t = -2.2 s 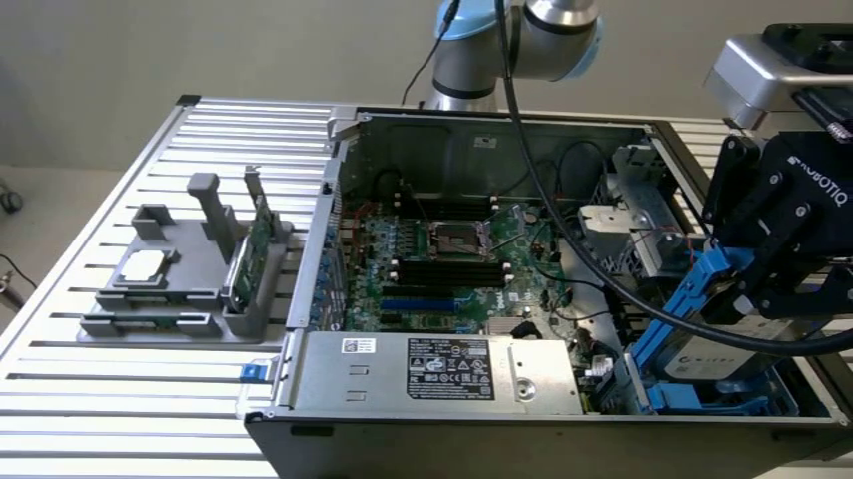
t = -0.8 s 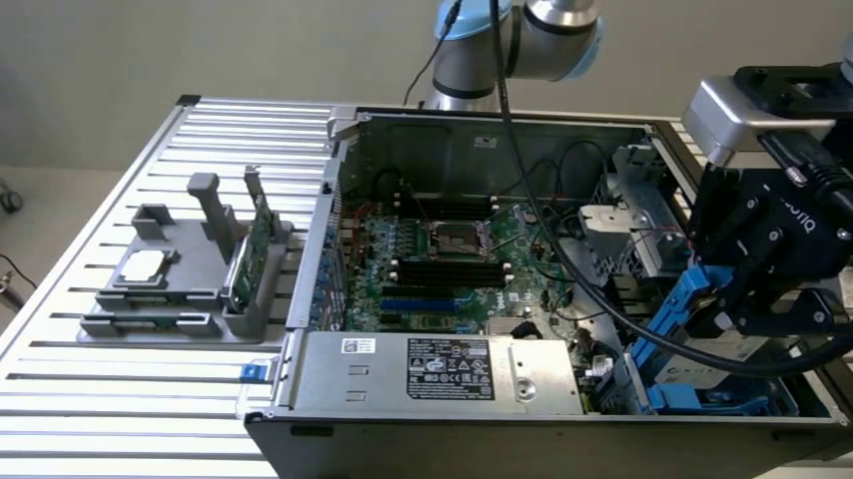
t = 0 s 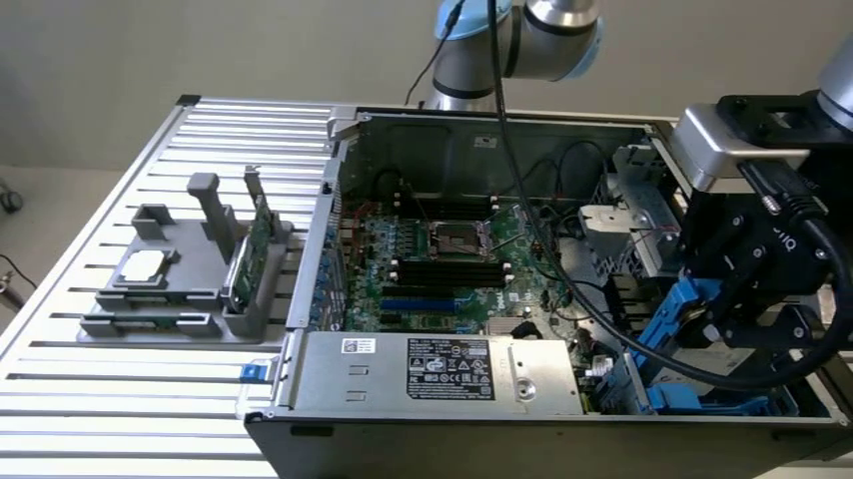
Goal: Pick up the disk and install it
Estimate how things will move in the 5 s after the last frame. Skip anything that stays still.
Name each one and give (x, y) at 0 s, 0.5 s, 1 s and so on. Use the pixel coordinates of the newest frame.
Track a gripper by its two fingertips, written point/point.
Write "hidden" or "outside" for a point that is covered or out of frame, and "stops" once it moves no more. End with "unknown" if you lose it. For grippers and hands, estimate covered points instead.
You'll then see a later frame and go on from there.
hard disk in blue caddy: (704, 350) (698, 357) (692, 366) (685, 375) (677, 384) (670, 392) stops
gripper: (683, 323)/(696, 351) (677, 329)/(690, 356) (672, 335)/(684, 362) (668, 339)/(679, 366) (662, 334)/(680, 377) (662, 334)/(680, 377) (668, 330)/(686, 373) (681, 324)/(701, 366) (689, 320)/(708, 358) (693, 330)/(702, 348) (693, 330)/(702, 348)

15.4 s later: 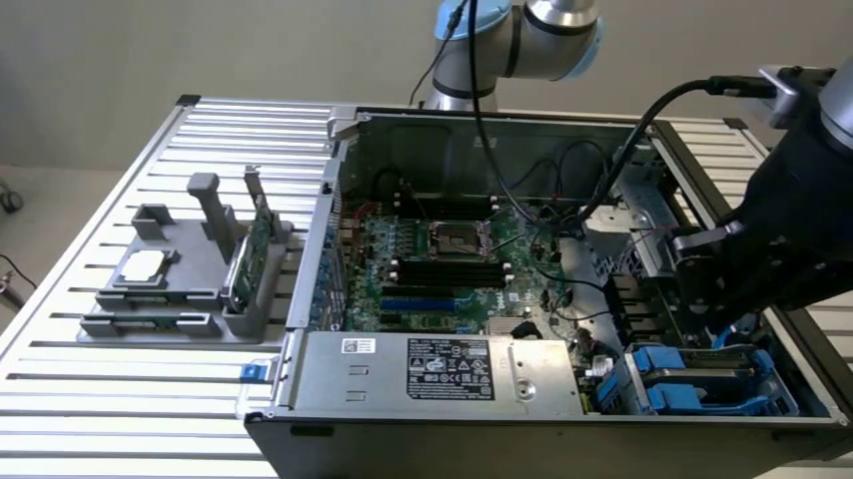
gripper: (715, 333)/(695, 331) (716, 334)/(695, 331) (717, 335)/(696, 331) (718, 336)/(697, 331) (719, 338)/(698, 330) (724, 335)/(702, 327) (735, 327)/(712, 317) (746, 318)/(723, 308) (752, 315)/(728, 303) (770, 313)/(746, 302) (793, 314)/(768, 303)

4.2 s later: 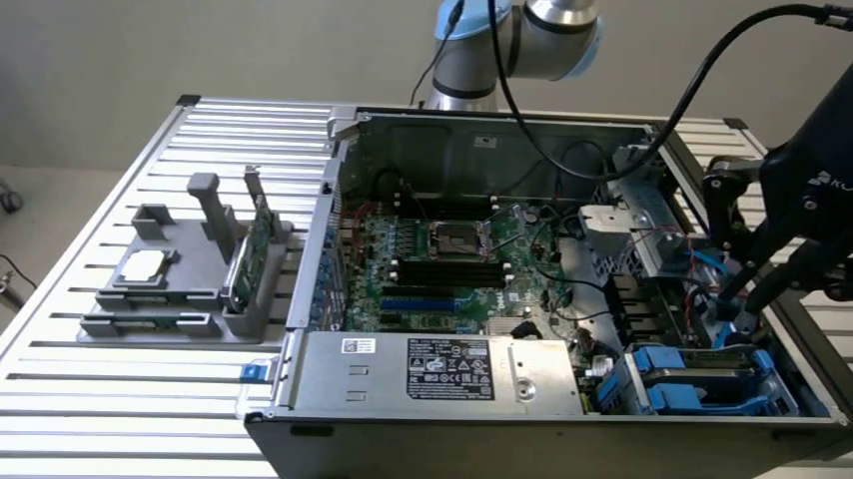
gripper: (757, 314)/(734, 303) (780, 314)/(756, 302) (799, 315)/(774, 304) (799, 324)/(775, 313) (794, 336)/(771, 324) (789, 346)/(766, 333) (782, 353)/(760, 340) (776, 359)/(755, 346) (780, 361)/(758, 348) (776, 356)/(756, 342) (774, 352)/(754, 337)

